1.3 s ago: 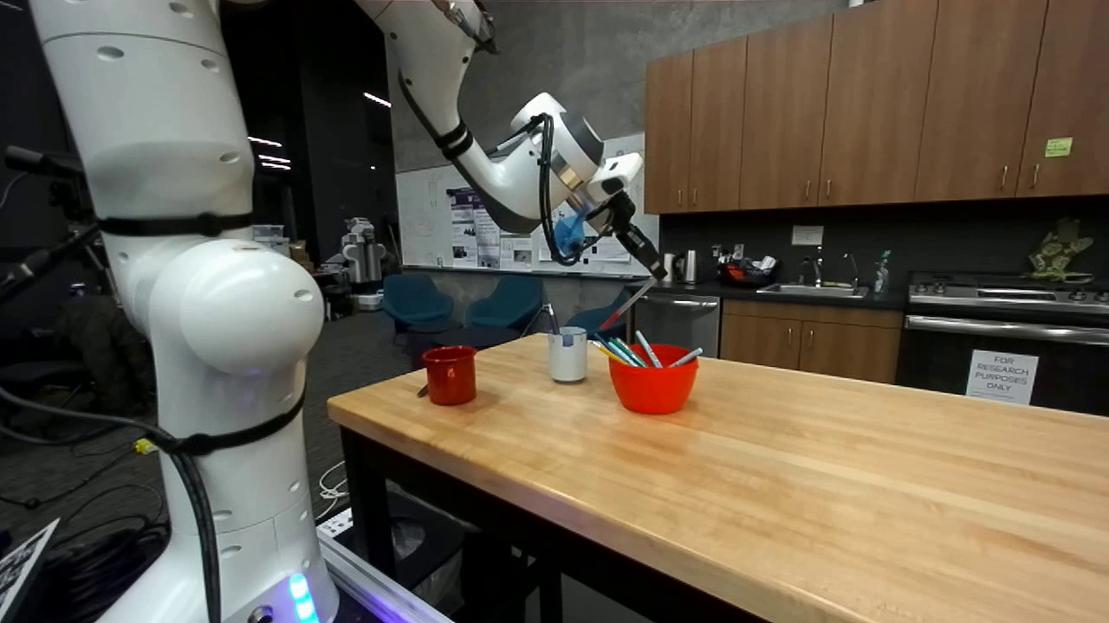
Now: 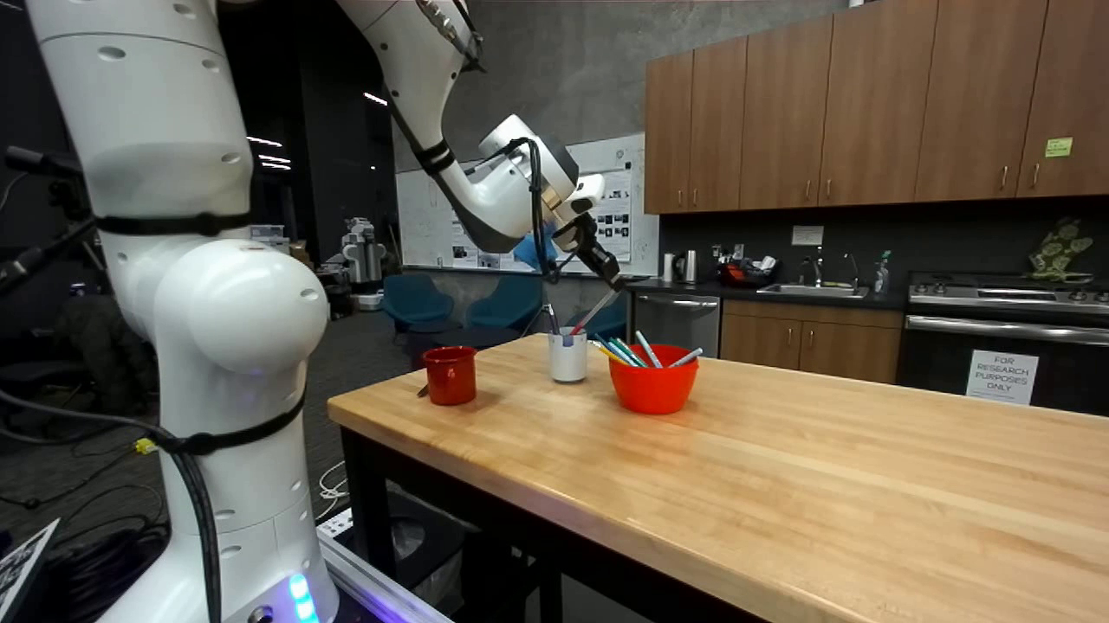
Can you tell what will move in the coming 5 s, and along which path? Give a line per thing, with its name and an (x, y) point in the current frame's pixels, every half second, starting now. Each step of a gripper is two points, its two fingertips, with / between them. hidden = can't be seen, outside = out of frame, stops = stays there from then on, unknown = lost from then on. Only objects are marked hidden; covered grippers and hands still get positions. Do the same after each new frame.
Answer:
red marker: (591, 315) (586, 322) (581, 330) stops
gripper: (619, 288)/(617, 287) (613, 298)/(605, 293) (628, 307)/(613, 295) (632, 314)/(617, 303) (625, 304)/(610, 302) (637, 321)/(623, 324) (652, 323)/(639, 329) (656, 322)/(645, 332) (656, 323)/(646, 336) (655, 328)/(646, 342) (656, 337)/(652, 343)

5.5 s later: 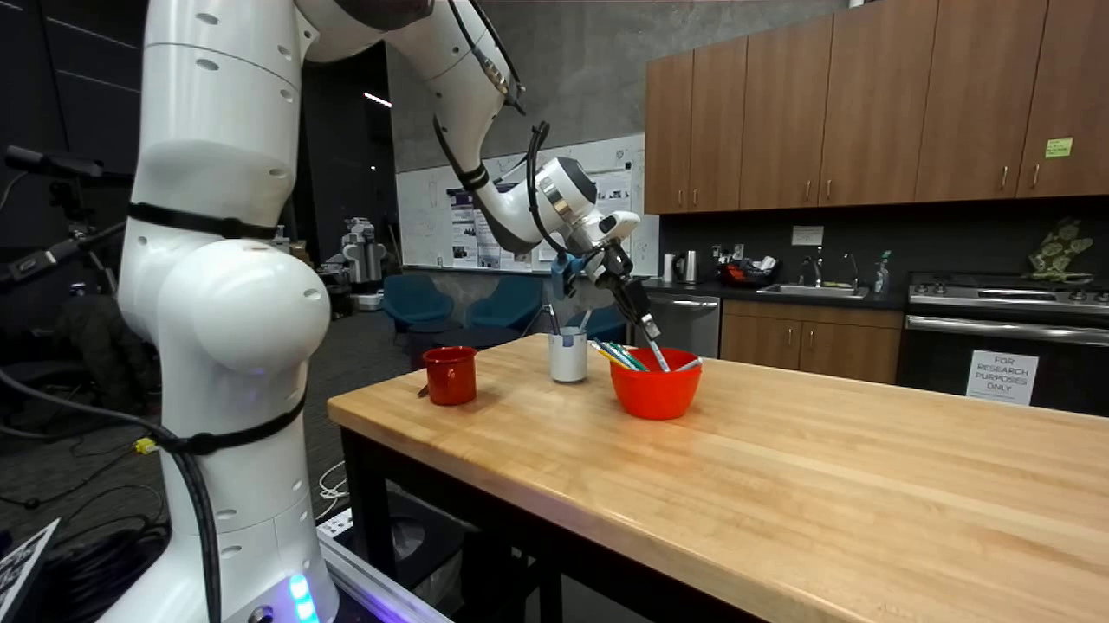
white marker with green cap: (662, 362) (673, 346) (655, 317) (615, 305) (594, 299) (578, 294) (571, 310) (563, 323) (556, 336) stops
gripper: (656, 338)/(655, 340) (666, 318)/(665, 320) (651, 289)/(649, 290) (614, 276)/(612, 276) (591, 260)/(590, 260) (581, 264)/(579, 263) (576, 290)/(574, 289) (598, 286)/(588, 282) (629, 279)/(610, 279) (633, 295)/(610, 298) (634, 314)/(608, 320)

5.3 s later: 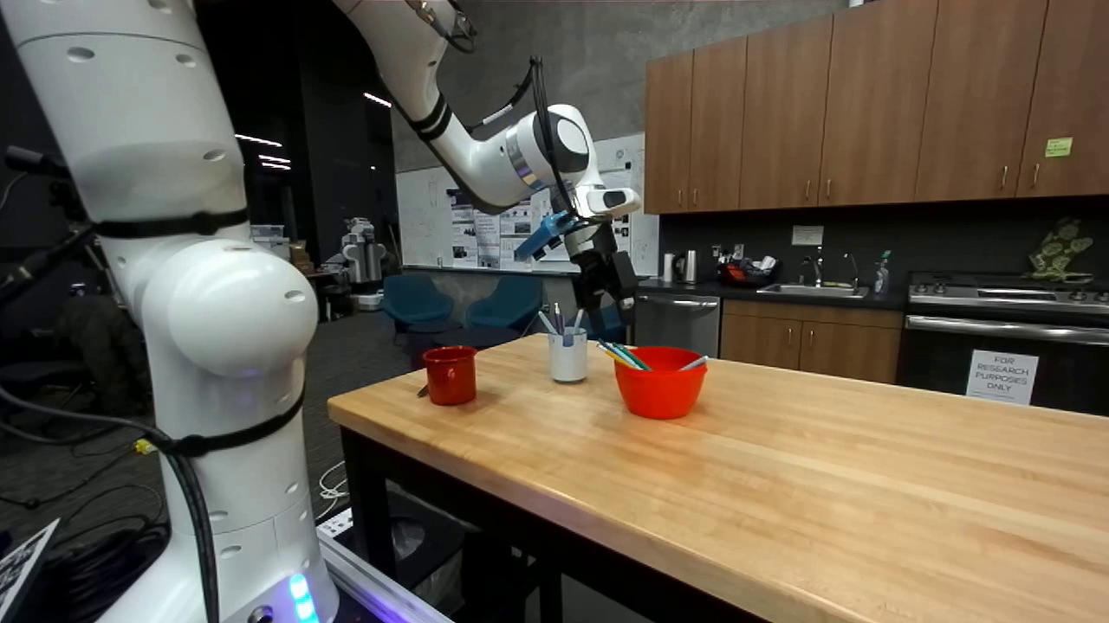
blue pen: (639, 365) (639, 365) (639, 365) (641, 365) (641, 363) (651, 352) (646, 320) (610, 303) (567, 282) (556, 298) (551, 315)
green pen: (639, 367) (639, 367) (640, 367) (644, 367) (645, 367) (685, 355) stops
white marker with blue cap: (627, 360) (627, 360) (628, 361) (634, 363) (634, 363) (667, 347) (686, 353) stops
gripper: (628, 327)/(600, 333) (630, 338)/(600, 343) (627, 347)/(603, 351) (620, 352)/(613, 353) (618, 350)/(615, 351) (626, 324)/(624, 325) (624, 295)/(621, 296) (594, 277)/(592, 277) (558, 260)/(557, 259) (542, 263)/(540, 263) (539, 283)/(537, 283)

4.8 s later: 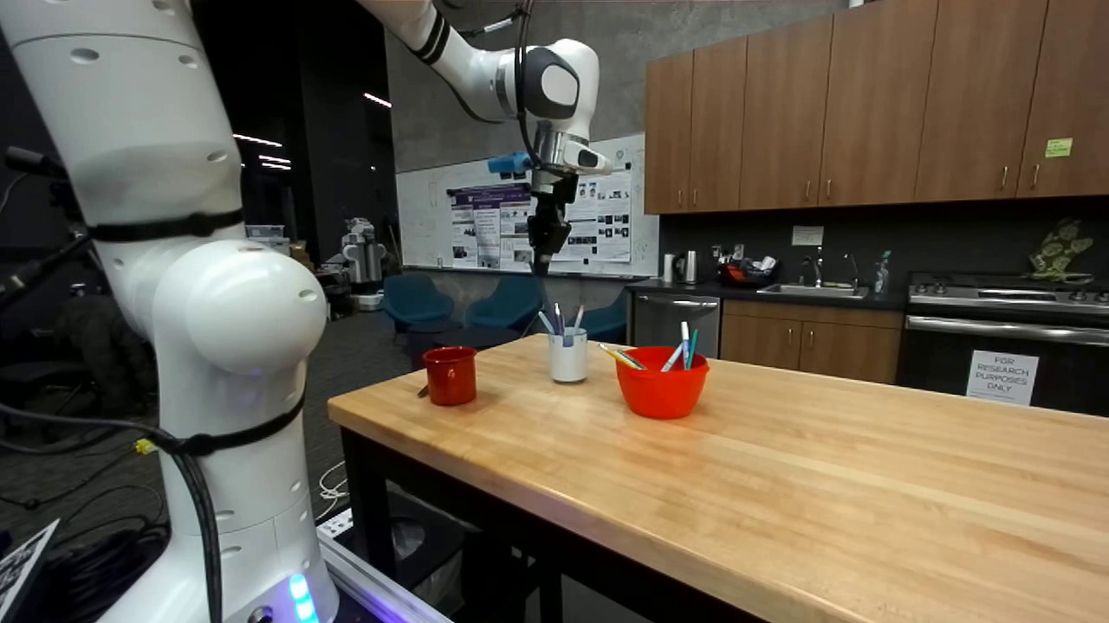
blue pen: (549, 308) (555, 323) (561, 336) stops
green pen: (690, 362) (690, 362) (690, 362) (690, 362) (690, 362) (690, 362) (690, 362) (690, 357) (689, 342) (678, 308) (639, 277)
white marker with blue cap: (686, 353) (686, 353) (686, 353) (686, 353) (686, 353) (686, 353) (686, 353) (678, 351) (666, 349) stops
gripper: (539, 276)/(537, 275) (545, 288)/(539, 285) (588, 278)/(574, 272) (634, 281)/(619, 279) (667, 296)/(658, 296) (686, 317)/(682, 320) (695, 332)/(693, 336) (694, 333)/(693, 334) (694, 314)/(694, 315) (687, 272)/(687, 272) (644, 240)/(644, 240)

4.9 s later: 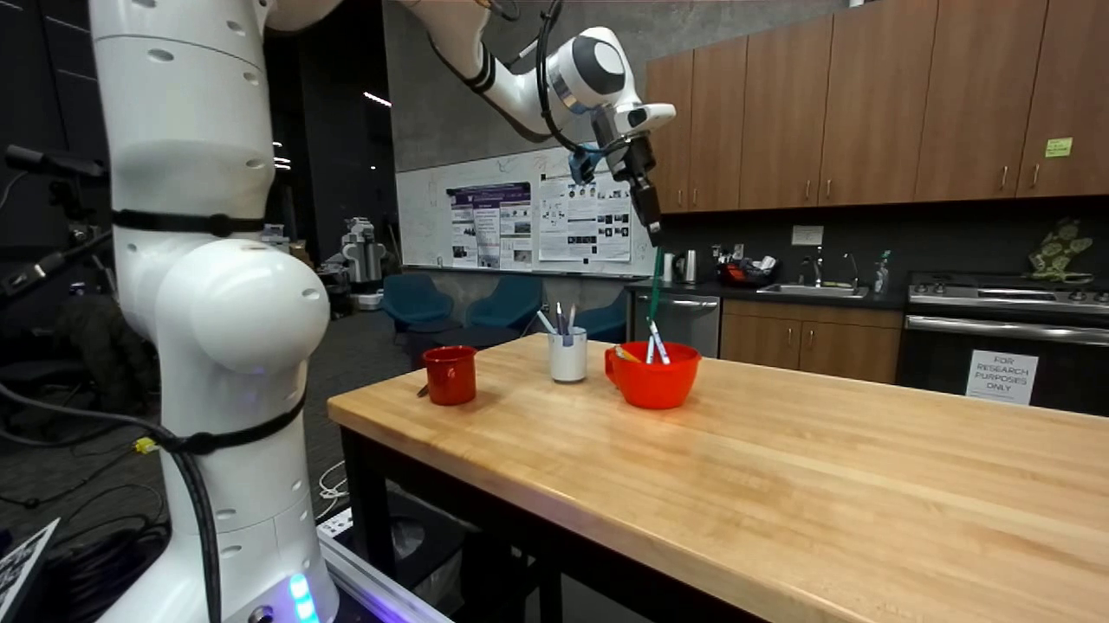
green pen: (655, 282) (600, 273) (570, 284) (566, 303) (565, 334) stops
gripper: (659, 246)/(658, 247) (605, 233)/(604, 233) (574, 244)/(573, 243) (571, 264)/(569, 264) (583, 270)/(570, 267) (625, 272)/(601, 273) (624, 305)/(609, 307) (630, 313)/(623, 313) (649, 317)/(649, 316) (660, 325)/(662, 325) (663, 324)/(664, 324)

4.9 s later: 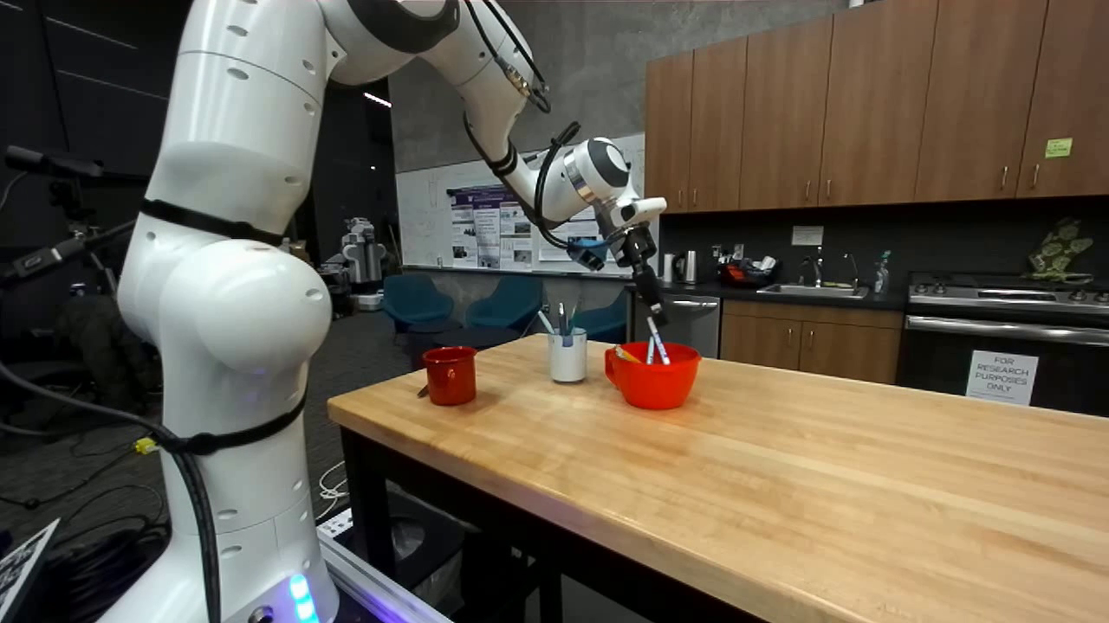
white marker with blue cap: (660, 346) (660, 346) (660, 346) (660, 346) (660, 346) (641, 327) (614, 301) (587, 275) (559, 288) (551, 298) (557, 309)
gripper: (663, 325)/(664, 325) (661, 324)/(663, 325) (650, 322)/(655, 324) (648, 325)/(653, 327) (651, 328)/(653, 329) (655, 303)/(655, 304) (632, 257)/(631, 257) (587, 245)/(586, 244) (555, 261)/(553, 260) (553, 270)/(550, 269) (560, 279)/(555, 277)

